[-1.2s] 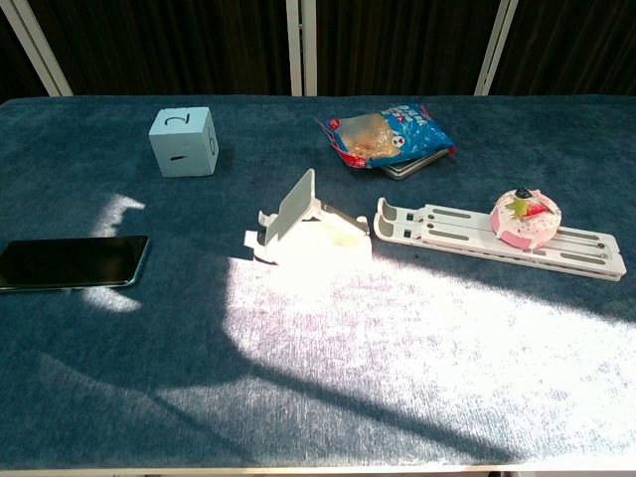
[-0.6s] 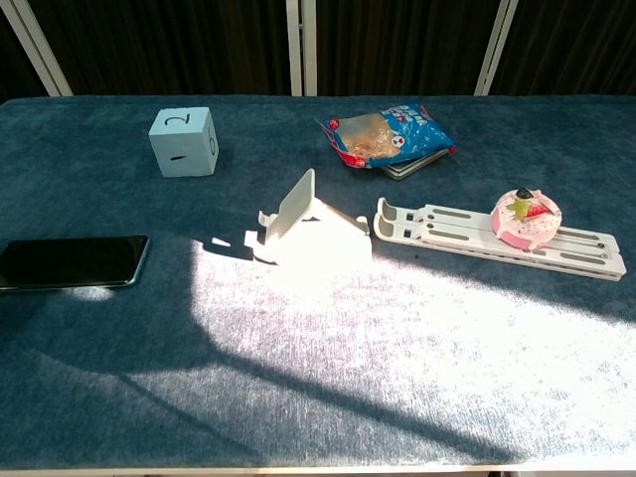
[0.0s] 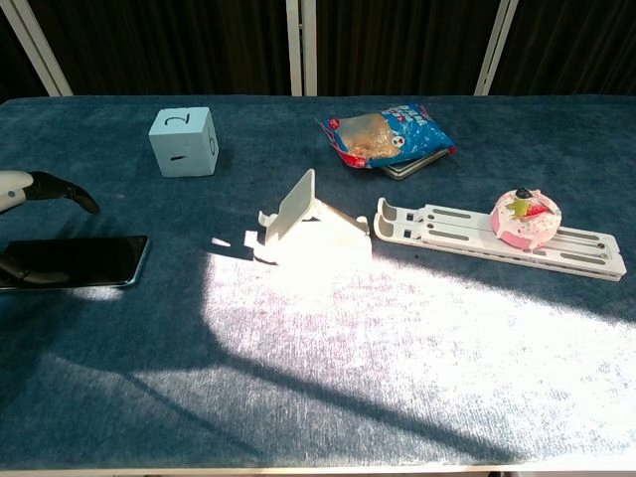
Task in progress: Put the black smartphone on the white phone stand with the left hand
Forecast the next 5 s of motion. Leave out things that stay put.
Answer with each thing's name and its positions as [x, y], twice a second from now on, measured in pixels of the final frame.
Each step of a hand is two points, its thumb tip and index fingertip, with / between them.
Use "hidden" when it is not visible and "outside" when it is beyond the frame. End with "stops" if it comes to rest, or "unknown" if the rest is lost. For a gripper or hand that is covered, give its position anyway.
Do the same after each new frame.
black smartphone: [70, 262] [70, 262] [70, 255] [82, 213] [148, 156] [253, 138] [293, 162] [296, 172] [299, 178] [303, 182] [306, 185]
left robot hand: [69, 277]/[97, 212] [86, 288]/[109, 228] [95, 282]/[111, 226] [106, 230]/[118, 177] [168, 163]/[174, 112] [275, 143]/[270, 92] [319, 164]/[309, 116] [322, 173]/[312, 126] [325, 181]/[316, 131] [331, 196]/[315, 119] [335, 212]/[308, 100]

